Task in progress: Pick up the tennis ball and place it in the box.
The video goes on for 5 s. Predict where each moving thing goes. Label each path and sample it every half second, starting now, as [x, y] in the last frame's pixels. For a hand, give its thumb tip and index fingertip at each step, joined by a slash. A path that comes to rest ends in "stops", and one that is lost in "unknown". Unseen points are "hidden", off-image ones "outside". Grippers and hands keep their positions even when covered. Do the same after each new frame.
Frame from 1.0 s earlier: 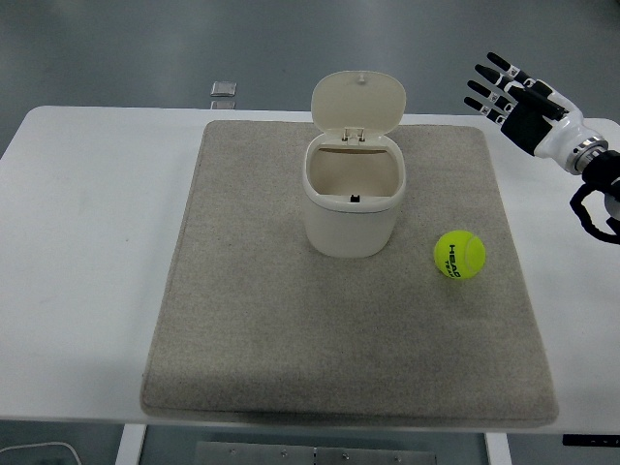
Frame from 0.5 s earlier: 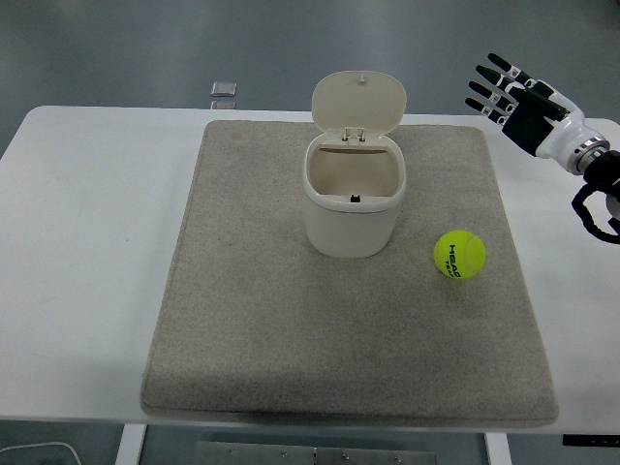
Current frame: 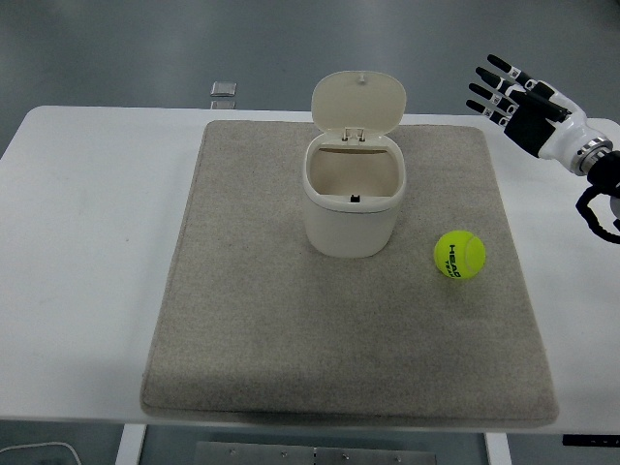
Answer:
yellow tennis ball: [459, 255] [459, 255] [459, 255] [459, 255] [459, 255] [459, 255] [459, 255] [459, 255] [460, 255] [463, 237] [471, 183]
black and white robot hand: [511, 94]/[488, 57] [512, 102]/[488, 61] [516, 125]/[504, 80] [521, 148]/[514, 101] [515, 211]/[489, 150] [487, 255]/[453, 197] [469, 273]/[434, 217] [463, 280]/[430, 226] [463, 280]/[433, 234] [464, 263]/[437, 219] [469, 208]/[446, 162]

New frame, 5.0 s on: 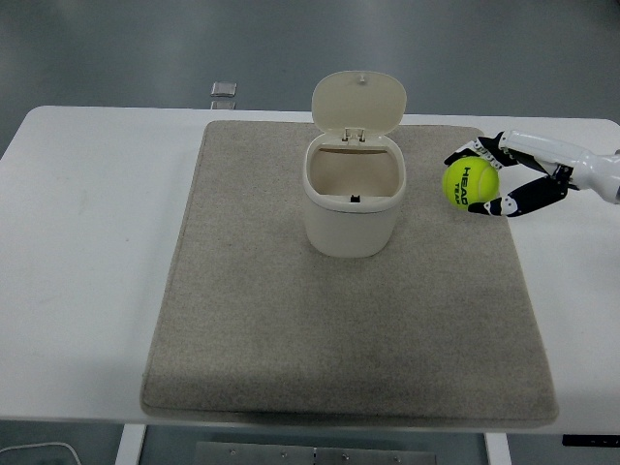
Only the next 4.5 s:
yellow tennis ball: [471, 183] [427, 144] [383, 149] [374, 156] [371, 162] [365, 181] [360, 192] stops
black and white robot hand: [469, 208]/[446, 162] [428, 175]/[398, 121] [384, 177]/[355, 127] [374, 183]/[346, 134] [372, 189]/[342, 133] [376, 190]/[345, 126] [420, 182]/[386, 118] [494, 170]/[467, 111] [506, 142]/[486, 91] [520, 121]/[495, 85]

